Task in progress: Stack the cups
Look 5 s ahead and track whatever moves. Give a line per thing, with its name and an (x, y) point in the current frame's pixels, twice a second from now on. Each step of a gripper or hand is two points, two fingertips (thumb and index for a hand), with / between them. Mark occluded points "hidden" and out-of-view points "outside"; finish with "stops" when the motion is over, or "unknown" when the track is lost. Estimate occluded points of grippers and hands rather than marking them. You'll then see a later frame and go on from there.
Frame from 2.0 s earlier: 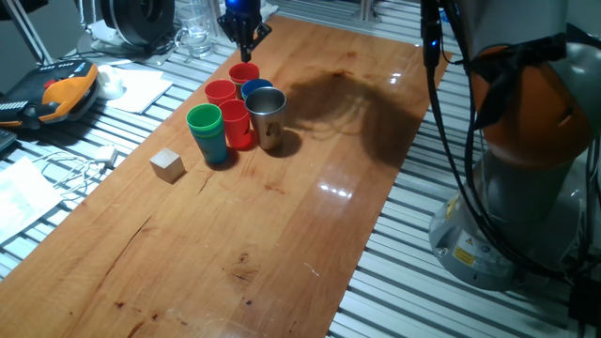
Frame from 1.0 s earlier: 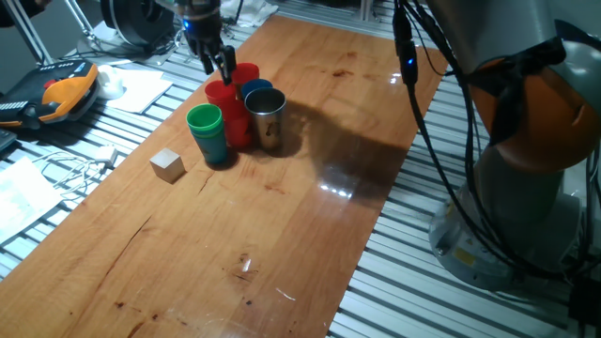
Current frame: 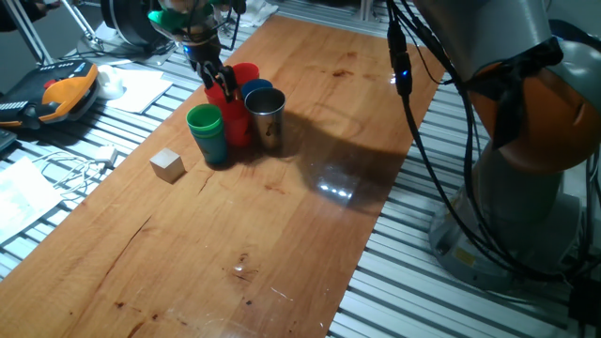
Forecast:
red plastic cup: (224, 103) (224, 104) (224, 106) (218, 103) (210, 98) (204, 85) (204, 68) (212, 58) (213, 56) (210, 56) (216, 53)
red plastic cup: (237, 124) (237, 124) (237, 123) (233, 117) (228, 110) (223, 97) (225, 80) (234, 69) (234, 67) (232, 68) (238, 64)
gripper: (210, 88)/(228, 100) (213, 92)/(231, 104) (214, 98)/(231, 111) (218, 100)/(228, 106) (215, 92)/(216, 93) (210, 77)/(211, 78) (213, 60)/(214, 60) (223, 49)/(224, 50) (222, 49)/(223, 50) (219, 50)/(220, 50) (227, 45)/(228, 46)

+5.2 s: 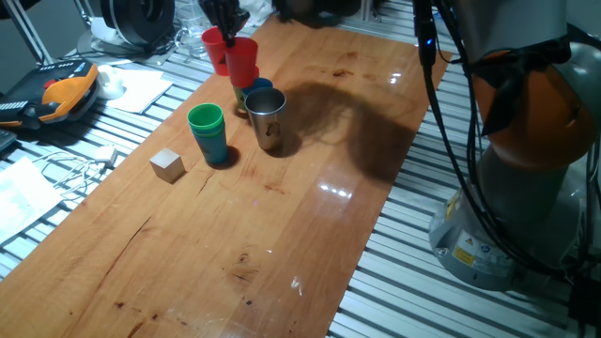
red plastic cup: (219, 52) (227, 50) (231, 50) (232, 54) (232, 56) (232, 57) (231, 57) (230, 57) (230, 57) (241, 79) (242, 80)
red plastic cup: (241, 62) (249, 60) (253, 61) (253, 63) (254, 65) (253, 66) (252, 66) (252, 66) (252, 66) (254, 69) (260, 96)
human hand: outside outside outside outside outside (257, 95)/(236, 102) (257, 94)/(235, 101) (273, 78)/(256, 85) (311, 38)/(308, 48) (323, 39)/(319, 47) (311, 13)/(308, 23)
gripper: (229, 44)/(230, 45) (238, 43)/(239, 44) (240, 44)/(241, 45) (242, 46)/(243, 47) (242, 51)/(243, 51) (241, 52)/(243, 52) (240, 52)/(241, 52) (239, 52)/(240, 52) stops

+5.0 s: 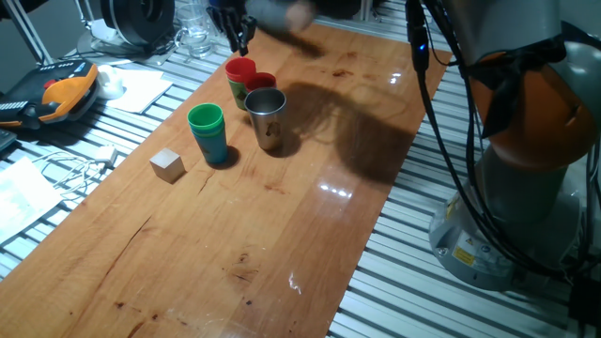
red plastic cup: (242, 80) (242, 80) (242, 80) (242, 80) (242, 80) (242, 80) (241, 79) (241, 79) (240, 74) (239, 63) (239, 61)
green printed cup with nested red cup: (243, 87) (243, 87) (243, 87) (243, 87) (243, 87) (243, 87) (242, 87) (242, 87) (241, 81) (239, 71) (239, 69)
gripper: (236, 50)/(243, 54) (230, 52)/(238, 56) (223, 55)/(231, 60) (221, 57)/(229, 62) (222, 60)/(230, 65) (219, 62)/(233, 69) (221, 67)/(232, 72) (226, 73)/(230, 74) (225, 69)/(227, 69) (223, 54)/(225, 54) (224, 51)/(226, 51)

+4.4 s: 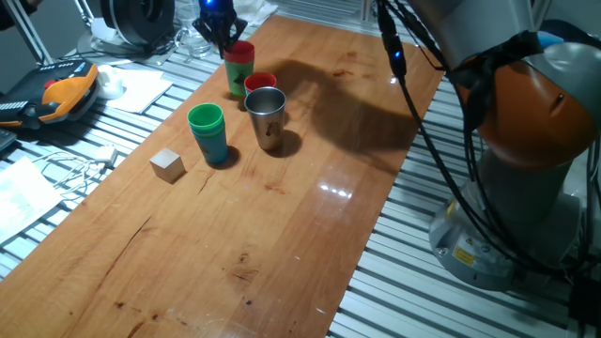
red plastic cup: (239, 64) (239, 61) (239, 59) (240, 55) (241, 48) (243, 43) (248, 45) (252, 54) (254, 58) (258, 73) (260, 83)
green printed cup with nested red cup: (239, 71) (239, 69) (239, 67) (240, 63) (241, 57) (242, 53) (248, 55) (253, 63) (255, 67) (258, 81) (260, 91)
gripper: (223, 56)/(225, 57) (224, 51)/(226, 51) (224, 51)/(226, 51) (223, 51)/(226, 52) (225, 39)/(227, 39) (229, 33)/(231, 34) (231, 40)/(233, 40) (236, 50)/(239, 50) (239, 57)/(241, 57) (233, 63)/(244, 64) (226, 73)/(249, 74)

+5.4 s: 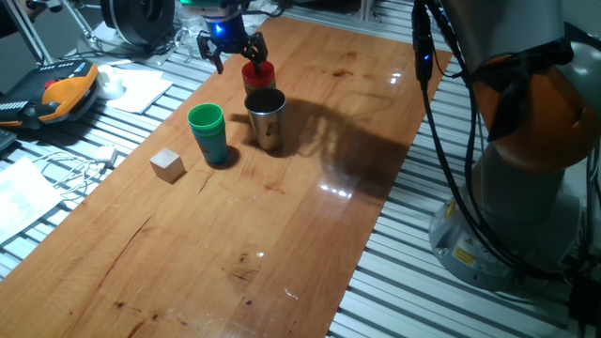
red plastic cup: (260, 84) (260, 84) (261, 84) (261, 84) (261, 84) (261, 84) (260, 85) (260, 85) (260, 77) (260, 62) (259, 40)
red plastic cup: (261, 97) (261, 97) (262, 97) (262, 97) (262, 97) (262, 97) (262, 97) (262, 98) (262, 91) (262, 79) (261, 61)
green printed cup with nested red cup: (260, 91) (260, 91) (261, 91) (261, 91) (261, 91) (261, 91) (261, 92) (261, 92) (261, 85) (261, 72) (260, 52)
green cup with nested blue cup: (262, 104) (262, 104) (262, 104) (262, 104) (262, 104) (262, 104) (262, 104) (262, 104) (263, 99) (263, 89) (262, 72)
gripper: (222, 71)/(256, 73) (228, 78)/(257, 80) (231, 84)/(258, 86) (231, 86)/(257, 88) (235, 88)/(254, 89) (239, 90)/(251, 90) (243, 90)/(247, 90) (244, 90)/(247, 91) (244, 86)/(247, 86) (243, 69)/(247, 69) (243, 50)/(246, 50)

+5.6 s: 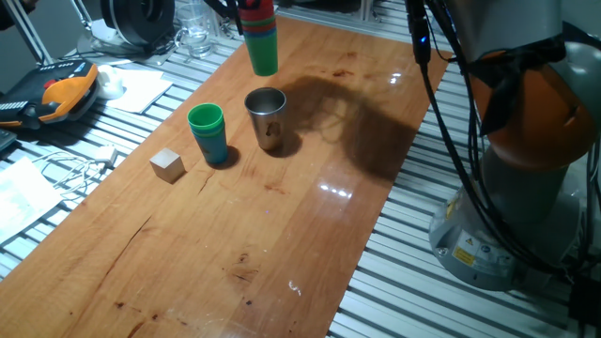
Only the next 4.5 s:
red plastic cup: (257, 13) (257, 17) (258, 28) (260, 50) (262, 69) (263, 78) (265, 87) (266, 100) (267, 105) (267, 105)
red plastic cup: (261, 39) (261, 42) (262, 53) (263, 72) (265, 89) (266, 98) (266, 104) (268, 114) stops
green printed cup with nested red cup: (259, 27) (259, 31) (260, 42) (261, 62) (264, 80) (265, 89) (265, 97) (267, 108) stops
green cup with nested blue cup: (262, 52) (262, 55) (263, 65) (264, 83) (266, 99) (267, 107) (267, 112) (269, 121) stops
gripper: (242, 33)/(246, 33) (242, 36)/(245, 36) (243, 46)/(246, 46) (244, 66)/(247, 66) (245, 78)/(249, 78) (247, 90)/(251, 90) (243, 91)/(250, 91) (233, 86)/(254, 87) (224, 75)/(239, 77) (229, 75)/(230, 75)

